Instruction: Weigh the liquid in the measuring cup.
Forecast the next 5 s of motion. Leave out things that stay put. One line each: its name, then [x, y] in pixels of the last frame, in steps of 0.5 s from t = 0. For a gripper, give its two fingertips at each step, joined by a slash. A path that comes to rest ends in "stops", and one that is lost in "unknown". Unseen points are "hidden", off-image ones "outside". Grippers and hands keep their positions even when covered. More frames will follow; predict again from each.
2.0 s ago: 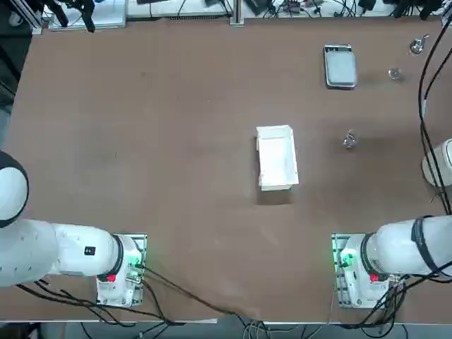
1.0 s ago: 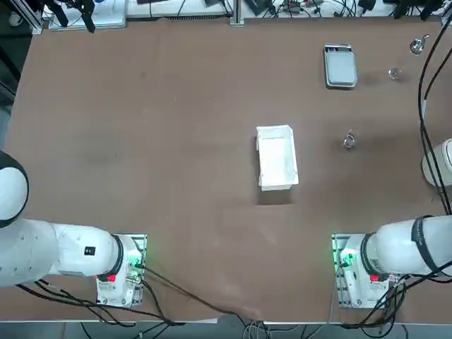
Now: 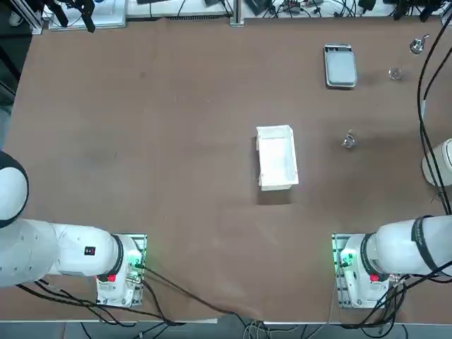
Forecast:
right gripper: [395, 20]/[423, 22] [394, 21]/[422, 26] [374, 32]/[399, 42] [352, 53]/[375, 61] [346, 86]/[368, 79] [346, 109]/[365, 94] [345, 127]/[361, 109] [346, 136]/[360, 117] [346, 141]/[360, 122] [347, 145]/[359, 126] [348, 148]/[359, 128]

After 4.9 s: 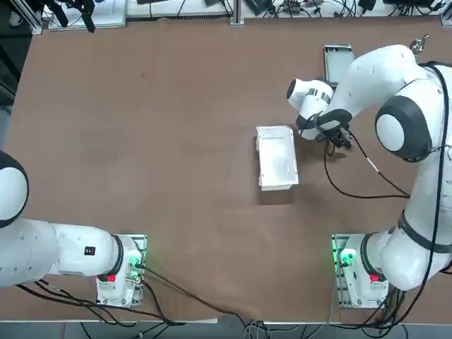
small clear measuring cup: [350, 140] [350, 140] [350, 140] [350, 140] [350, 140] [350, 136] [352, 127] hidden hidden hidden hidden
right gripper: [348, 148]/[359, 128] [349, 148]/[359, 129] [350, 149]/[358, 132] [351, 149]/[356, 135] [352, 148]/[355, 136] [352, 144]/[355, 132] [356, 128]/[358, 116] [361, 102]/[364, 91] [361, 81]/[363, 71] [357, 74]/[358, 63] [350, 70]/[351, 59]

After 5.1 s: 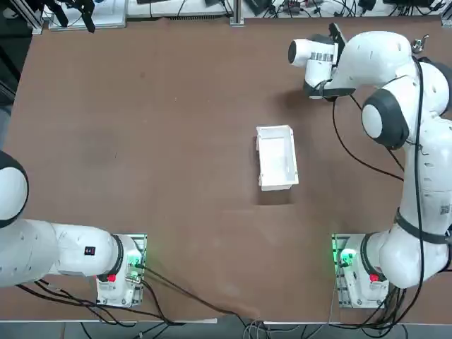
right gripper: [348, 69]/[349, 59] [346, 70]/[346, 59] [343, 70]/[344, 59] [343, 69]/[344, 56] [344, 69]/[345, 52] [344, 69]/[345, 49] [352, 54]/[358, 38] [365, 44]/[381, 34] [381, 45]/[403, 36] [393, 50]/[416, 47] [404, 48]/[428, 46]

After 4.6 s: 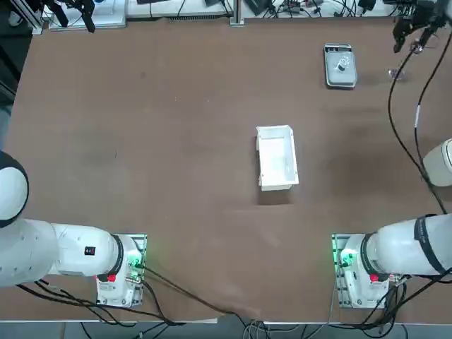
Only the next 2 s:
right gripper: [396, 52]/[419, 49] [407, 47]/[431, 44] [414, 45]/[439, 42] [418, 44]/[443, 41] [421, 43]/[447, 41]

